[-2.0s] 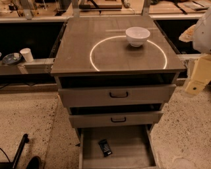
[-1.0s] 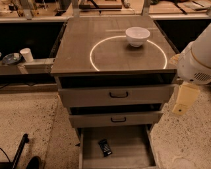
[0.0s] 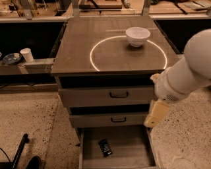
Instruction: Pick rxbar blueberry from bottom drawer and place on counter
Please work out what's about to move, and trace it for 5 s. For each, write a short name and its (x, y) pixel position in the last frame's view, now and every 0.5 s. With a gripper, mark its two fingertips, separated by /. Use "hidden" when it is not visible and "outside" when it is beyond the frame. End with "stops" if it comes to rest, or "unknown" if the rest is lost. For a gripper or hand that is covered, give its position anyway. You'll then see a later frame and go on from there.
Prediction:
robot gripper with yellow fingers: (151, 78)/(145, 125) (140, 90)/(133, 134) (136, 95)/(129, 137) (125, 110)/(117, 148) (117, 125)/(110, 161) (116, 129)/(109, 165) (114, 132)/(107, 167) (113, 136)/(107, 168) (112, 140)/(106, 168) (105, 140)/(103, 168) (102, 139)/(100, 168)

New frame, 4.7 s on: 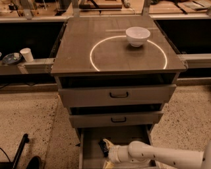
robot gripper with yellow fingers: (104, 140)/(102, 168) (102, 138)/(100, 168) (101, 137)/(98, 167) (102, 136)/(97, 165) (106, 136)/(98, 162) (108, 136)/(99, 161) (109, 137)/(100, 160) (109, 138)/(99, 159) (107, 139)/(99, 153) (102, 144)/(98, 154) (101, 145)/(99, 154)

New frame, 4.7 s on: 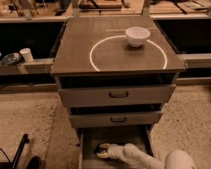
dark blue rxbar blueberry: (103, 152) (105, 151) (107, 150) (109, 147) (110, 140) (110, 134) (113, 122) (116, 108) (116, 91) (121, 73) (125, 54)
robot gripper with yellow fingers: (100, 146)/(97, 154) (101, 145)/(99, 154) (102, 144)/(102, 154) (103, 142)/(104, 152) (103, 135)/(104, 146) (103, 128)/(105, 139) (104, 116)/(107, 128) (106, 102)/(110, 115) (106, 85)/(110, 99) (112, 65)/(114, 78) (119, 45)/(117, 58)

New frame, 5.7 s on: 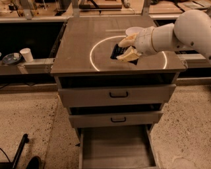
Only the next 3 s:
dark blue rxbar blueberry: (125, 54) (134, 46) (144, 42) (152, 41) (159, 43) (162, 42) (156, 54)
robot gripper with yellow fingers: (119, 46)/(117, 58) (130, 37)/(126, 48) (140, 33)/(134, 42) (148, 32)/(142, 40) (155, 34)/(149, 41) (157, 34)/(152, 41) (163, 33)/(150, 42)

